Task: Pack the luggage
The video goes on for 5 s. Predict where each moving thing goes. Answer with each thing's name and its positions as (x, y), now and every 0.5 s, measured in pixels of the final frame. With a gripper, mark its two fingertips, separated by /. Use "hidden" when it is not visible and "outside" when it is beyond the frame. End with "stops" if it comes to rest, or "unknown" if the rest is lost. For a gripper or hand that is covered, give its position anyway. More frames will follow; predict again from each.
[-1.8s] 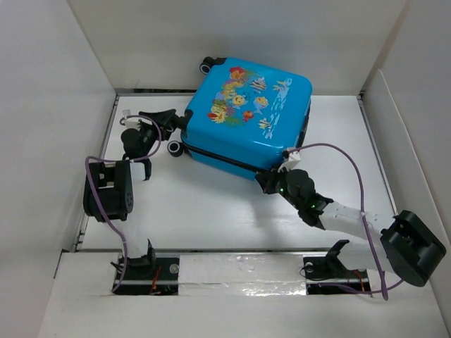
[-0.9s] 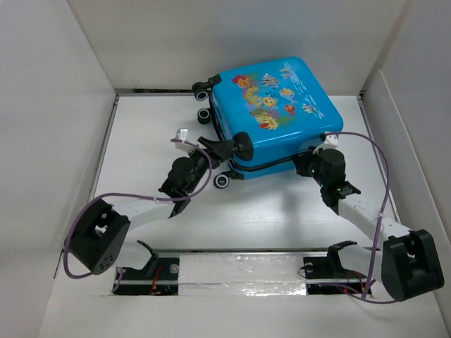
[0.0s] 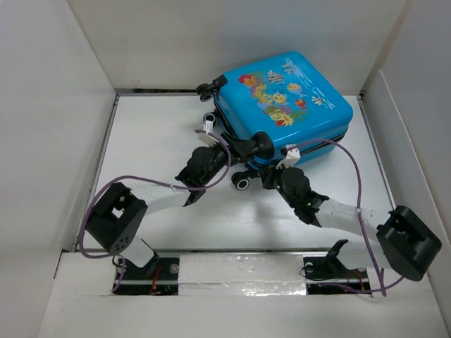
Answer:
blue suitcase with fish print: (280, 114) (279, 118) (279, 120) (277, 120) (277, 120) (275, 123) (266, 123) (260, 122) (274, 122) (278, 124) (283, 124)
robot's left gripper: (248, 147)/(256, 143) (234, 139)/(253, 137) (176, 109)/(183, 94) (194, 102)/(197, 88) (202, 100)/(204, 87) (201, 102)/(201, 94) (186, 138)/(187, 130) (194, 147)/(198, 140) (215, 151)/(220, 145) (231, 161)/(238, 158) (241, 168)/(257, 169)
robot's right gripper: (257, 169)/(257, 169) (266, 179)/(266, 179) (264, 182)/(264, 182) (261, 182)/(261, 182) (260, 182)/(260, 182) (263, 183)/(263, 183) (287, 173)/(287, 173) (283, 175)/(283, 175) (261, 165)/(261, 165) (232, 173)/(232, 173) (255, 181)/(255, 181)

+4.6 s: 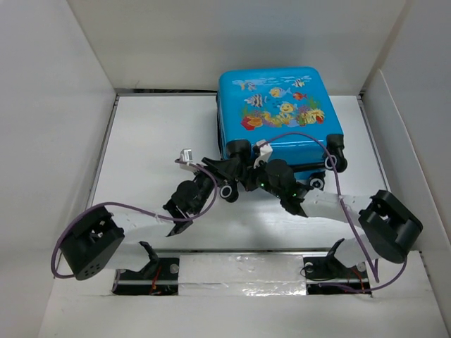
robot's left gripper: (233, 162)/(240, 158) (233, 163)/(250, 164) (250, 170)/(266, 172) (252, 164)/(267, 165) (212, 162)/(229, 160) (222, 190)/(229, 190) (243, 185)/(253, 187) (239, 177)/(250, 178) (242, 176)/(250, 177) (243, 176)/(250, 177) (241, 180)/(252, 181)
robot's right gripper: (233, 174)/(233, 174) (256, 182)/(256, 182) (255, 184)/(255, 184) (244, 179)/(246, 179) (239, 184)/(252, 175) (242, 179)/(259, 171) (238, 172)/(255, 166) (238, 172)/(253, 167) stops

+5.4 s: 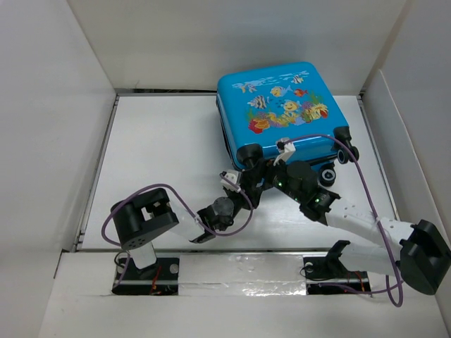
robot's left gripper: (252, 184)/(262, 187) (243, 181)/(253, 182) (240, 179)/(250, 180) (212, 191)/(225, 193) (224, 182)/(234, 184) (228, 184)/(240, 187) (232, 176)/(243, 179) (235, 171)/(238, 172) (217, 161)/(219, 161) (223, 162)/(231, 163) (257, 164)/(266, 170)
robot's right gripper: (238, 173)/(252, 169) (237, 174)/(250, 171) (239, 174)/(250, 171) (229, 170)/(238, 169) (228, 169)/(237, 168) (225, 168)/(234, 168) (224, 167)/(232, 167) (224, 162)/(231, 163) (224, 164)/(231, 166) (266, 174)/(272, 173) (288, 183)/(301, 176)

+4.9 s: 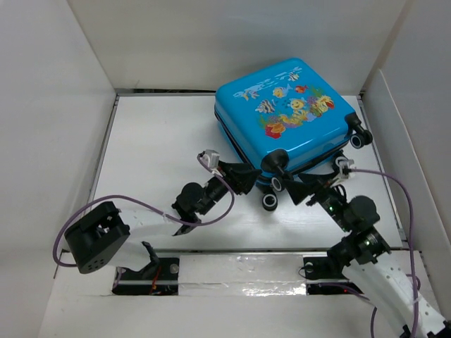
robot's left gripper: (250, 163)/(260, 169) (268, 177)/(275, 183) (282, 178)/(289, 183) (281, 176)/(288, 180) (281, 175)/(288, 180) (280, 175)/(287, 180) (279, 173)/(286, 178) (279, 171)/(287, 175) (288, 167)/(295, 171) (279, 152)/(291, 160) (252, 153)/(256, 154)
robot's right gripper: (284, 178)/(298, 173) (278, 192)/(282, 191) (268, 184)/(276, 182) (268, 186)/(274, 185) (275, 177)/(284, 178) (271, 180)/(278, 180) (272, 179)/(277, 179) (269, 178)/(271, 178) (236, 187)/(236, 187) (245, 198)/(257, 194) (279, 168)/(297, 170)

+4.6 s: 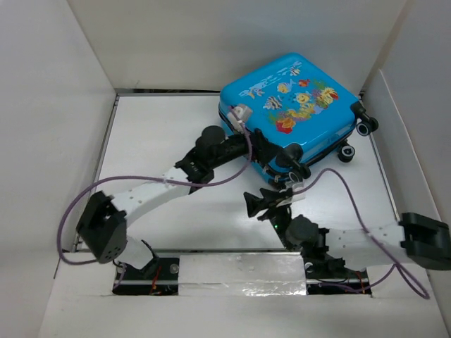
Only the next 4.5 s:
robot's left gripper: (267, 139)/(282, 148) (256, 173)/(265, 177) (274, 179)/(285, 185) (275, 177)/(284, 182) (276, 177)/(278, 178) (274, 176)/(286, 183) (277, 176)/(279, 176) (263, 170)/(265, 171) (234, 160)/(250, 162) (195, 154)/(220, 149)
robot's right gripper: (245, 191)/(261, 188) (281, 169)/(300, 172) (290, 170)/(315, 174) (287, 164)/(308, 161) (283, 164)/(297, 161) (283, 163)/(295, 160) (282, 164)/(294, 160) (285, 164)/(297, 161) (276, 167)/(287, 164) (245, 167)/(268, 158)

